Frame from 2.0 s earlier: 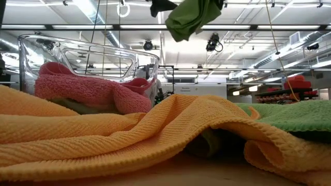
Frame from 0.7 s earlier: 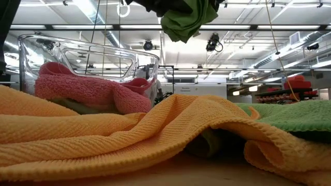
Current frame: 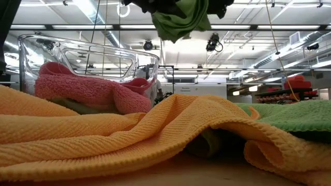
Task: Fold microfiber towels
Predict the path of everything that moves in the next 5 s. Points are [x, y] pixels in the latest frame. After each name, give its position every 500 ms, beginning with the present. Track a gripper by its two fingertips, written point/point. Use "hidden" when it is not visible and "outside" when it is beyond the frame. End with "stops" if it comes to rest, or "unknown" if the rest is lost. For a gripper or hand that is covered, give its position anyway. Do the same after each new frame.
green microfiber towel: [182, 18] [160, 25] [142, 26] [108, 38] [94, 49] [94, 58] [92, 68] stops
robot's left gripper: [187, 20]/[187, 18] [166, 29]/[167, 26] [149, 25]/[149, 22] [102, 39]/[102, 36] [97, 42]/[97, 38] [99, 56]/[99, 51] [94, 81]/[96, 67] [96, 87]/[100, 53] [97, 73]/[96, 49] [86, 81]/[88, 53] [87, 79]/[88, 55]
robot's right gripper: [197, 8]/[196, 14] [208, 12]/[209, 21] outside/[224, 8] outside/[224, 1] outside outside outside outside outside/[209, 4] outside outside

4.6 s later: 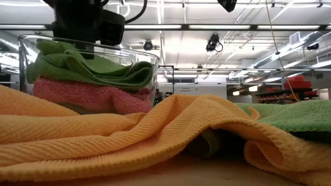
robot's left gripper: [85, 83]/[86, 57] [89, 80]/[91, 58] [82, 76]/[83, 53] [100, 82]/[103, 67] [116, 82]/[120, 64] [117, 77]/[121, 62] [118, 74]/[123, 57] [148, 26]/[149, 9] outside outside outside
robot's right gripper: outside outside outside outside outside outside outside outside/[208, 5] [225, 1]/[221, 13] [222, 1]/[214, 16] [229, 19]/[226, 35]

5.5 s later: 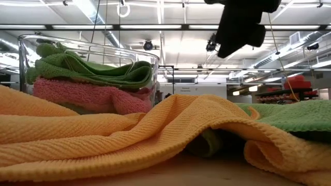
orange microfiber towel: [127, 132] [127, 132] [139, 125] [168, 107] [198, 89] [217, 80] [218, 85] [218, 88] [220, 88] stops
robot's right gripper: [221, 45]/[223, 58] [197, 91]/[200, 97] [203, 103]/[204, 104] [218, 46]/[218, 46] [233, 11]/[234, 11] [234, 18]/[234, 18] [233, 27]/[233, 27] [229, 32]/[229, 32] [231, 33]/[232, 33] stops

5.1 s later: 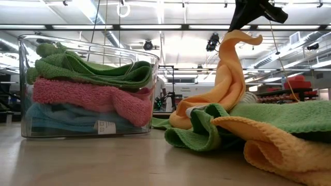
orange microfiber towel: [220, 89] [220, 89] [220, 89] [227, 86] [235, 71] [227, 43] [245, 23] [244, 13] [234, 15] [226, 17] [227, 9]
robot's left gripper: outside outside outside outside outside outside outside outside outside outside [194, 4]/outside
robot's right gripper: [231, 33]/[231, 33] [231, 33]/[232, 33] [232, 34]/[232, 34] [235, 32]/[235, 32] [247, 8]/[247, 8] outside outside outside outside outside outside

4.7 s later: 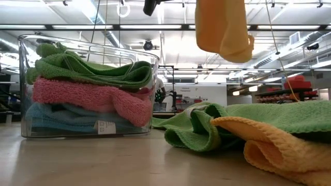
orange microfiber towel: [223, 18] [230, 3] [216, 8] [221, 13] [242, 41] [244, 36] [235, 71] [220, 90] [208, 97] [199, 101] [217, 90]
robot's left gripper: outside [193, 5]/outside [190, 13]/[197, 0] outside outside outside outside [170, 15]/[172, 12] [171, 27]/[173, 25] [175, 29]/[175, 28] [203, 23]/[203, 22]
robot's right gripper: outside outside outside outside outside outside [312, 18]/[311, 18] [256, 68]/[256, 68] [244, 78]/[244, 80] [233, 15]/[230, 33] outside/[231, 17]

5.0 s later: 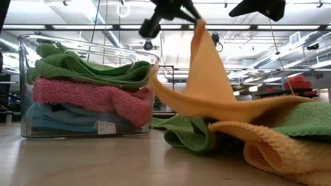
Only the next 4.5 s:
orange microfiber towel: [217, 90] [218, 94] [219, 95] [219, 96] [220, 96] [220, 94] [220, 92] [219, 97] [219, 104] [223, 101]
robot's left gripper: [203, 23]/[203, 22] [212, 44]/[213, 42] [205, 51]/[207, 48] [202, 54]/[204, 52] [202, 54]/[204, 52] [202, 53]/[204, 52] stops
robot's right gripper: outside/[231, 17] outside/[253, 8] outside/[231, 14] [181, 54]/[189, 72] [165, 84]/[174, 89] [171, 95]/[173, 96] [176, 69]/[176, 70] [166, 72]/[173, 80] [168, 103]/[175, 103] [175, 111]/[175, 112]

